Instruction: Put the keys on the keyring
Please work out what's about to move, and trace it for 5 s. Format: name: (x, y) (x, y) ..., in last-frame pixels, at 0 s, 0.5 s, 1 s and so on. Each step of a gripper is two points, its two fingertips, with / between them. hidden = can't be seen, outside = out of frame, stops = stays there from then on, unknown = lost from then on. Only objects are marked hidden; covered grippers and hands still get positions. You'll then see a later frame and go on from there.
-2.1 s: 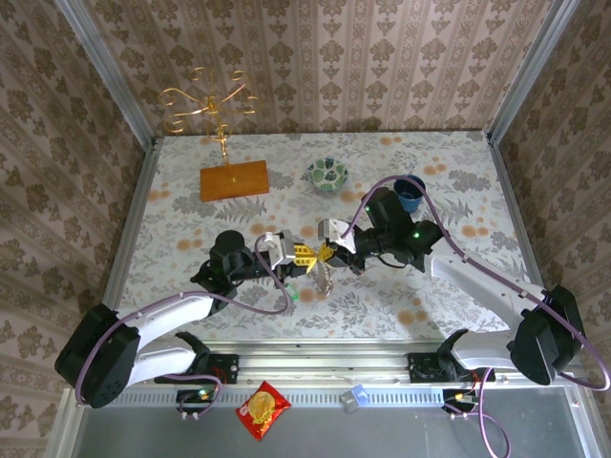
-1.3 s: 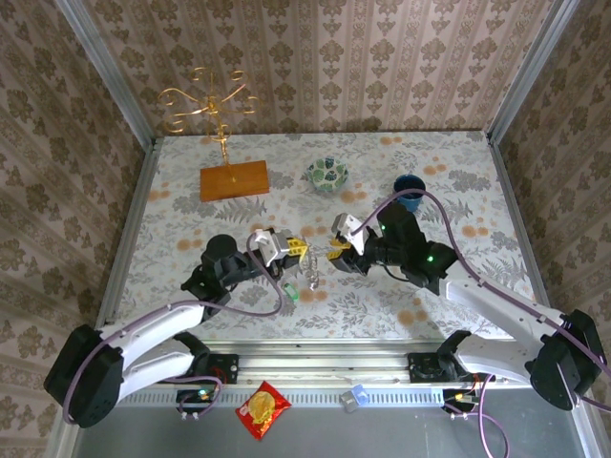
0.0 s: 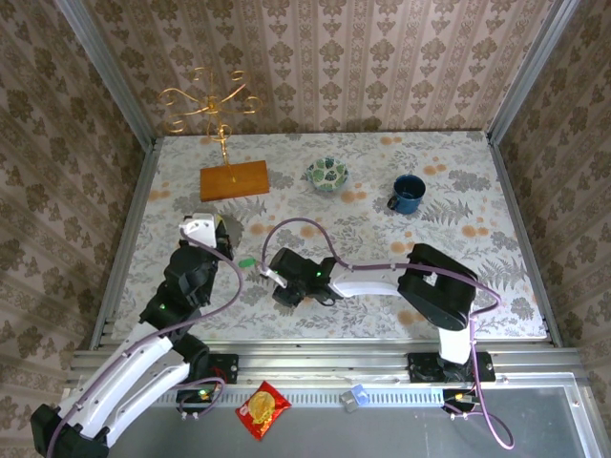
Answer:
metal keyring plate with small rings: (227, 232) (234, 230) (256, 232) (279, 236) (289, 241) (291, 242) stops
key with green tag: (291, 294) (291, 295) (312, 296) (329, 296) (337, 300) stops
robot's left gripper: (215, 216)/(215, 216) (218, 217)/(218, 217) (244, 218)/(244, 218) (273, 217)/(274, 217) (286, 221)/(286, 221) (288, 221)/(288, 221) (289, 222)/(289, 223) stops
robot's right gripper: (279, 293)/(287, 281) (284, 284)/(287, 280) (314, 282)/(314, 282) (336, 285)/(336, 285) (343, 293)/(346, 292) (346, 295)/(353, 294) (346, 293)/(354, 295) (345, 295)/(354, 299) (345, 300)/(352, 302) stops

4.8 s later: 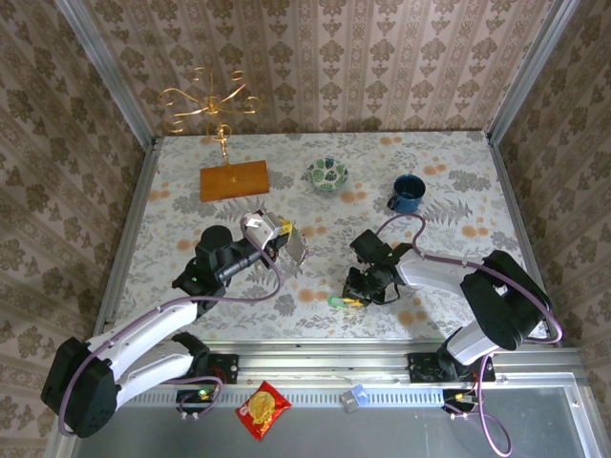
metal keyring plate with small rings: (294, 244) (297, 242) (296, 244) (296, 245) (297, 248) (298, 250) (304, 256) (313, 265) stops
key with green tag: (341, 302) (339, 304) (340, 306) (342, 302) (344, 293) (347, 283) (341, 272) (329, 260) (323, 257) stops
robot's left gripper: (291, 224)/(291, 224) (292, 225)/(292, 225) (292, 225)/(292, 225) (292, 225)/(293, 225) (293, 225)/(293, 226) (294, 229)/(294, 229) (301, 240)/(301, 241) (311, 256)/(311, 256) stops
robot's right gripper: (346, 299)/(350, 300) (347, 299)/(348, 300) (348, 300)/(352, 301) (349, 300)/(351, 301) (350, 298)/(351, 298) (347, 280)/(347, 280) (342, 259)/(342, 259) (331, 244)/(331, 244) (323, 253)/(323, 253) stops

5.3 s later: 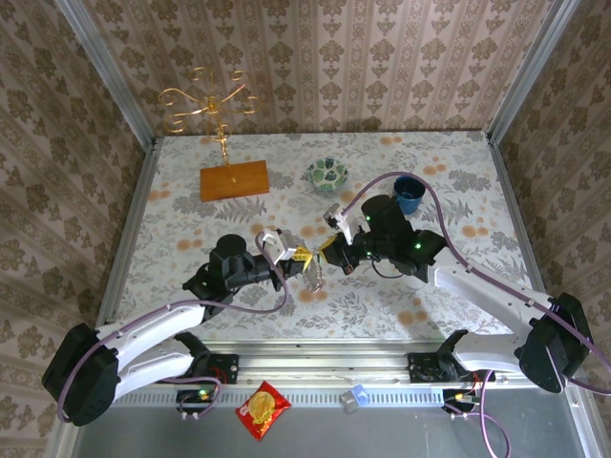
robot's left gripper: (311, 255)/(311, 255) (310, 255)/(310, 255) (311, 255)/(312, 255) (313, 255)/(313, 255) (311, 254)/(311, 254) (312, 259)/(312, 259) (313, 261)/(313, 261) (312, 256)/(313, 261) (306, 253)/(309, 264) stops
robot's right gripper: (320, 250)/(321, 250) (319, 250)/(319, 250) (320, 252)/(320, 252) (320, 250)/(327, 244) (334, 248)/(341, 237) (330, 257)/(334, 242) (319, 264)/(321, 253) (316, 261)/(316, 260) (319, 255)/(319, 255) (314, 262)/(314, 262) (316, 261)/(316, 261)

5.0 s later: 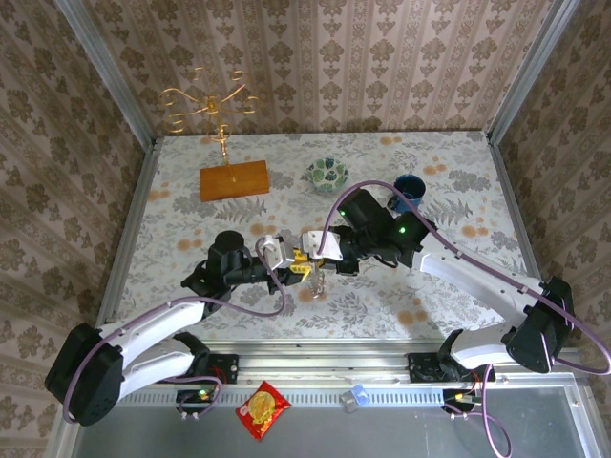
robot's right gripper: (316, 261)/(316, 261) (314, 265)/(314, 264) (319, 264)/(319, 251) (316, 263)/(316, 254) (316, 262)/(316, 261) (316, 262)/(316, 261) (316, 264)/(315, 258) (325, 266)/(326, 253) (323, 263)/(323, 260) stops

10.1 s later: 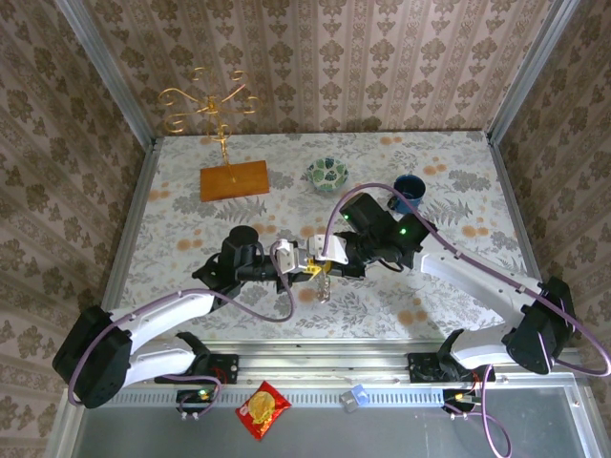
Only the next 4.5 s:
robot's left gripper: (321, 267)/(321, 268) (319, 266)/(319, 266) (320, 262)/(320, 262) stops
robot's right gripper: (325, 268)/(325, 266) (328, 269)/(329, 258) (323, 262)/(323, 260) (324, 261)/(324, 260) (324, 263)/(324, 262) (330, 265)/(331, 254) (324, 264)/(325, 257) (324, 260)/(324, 259) stops

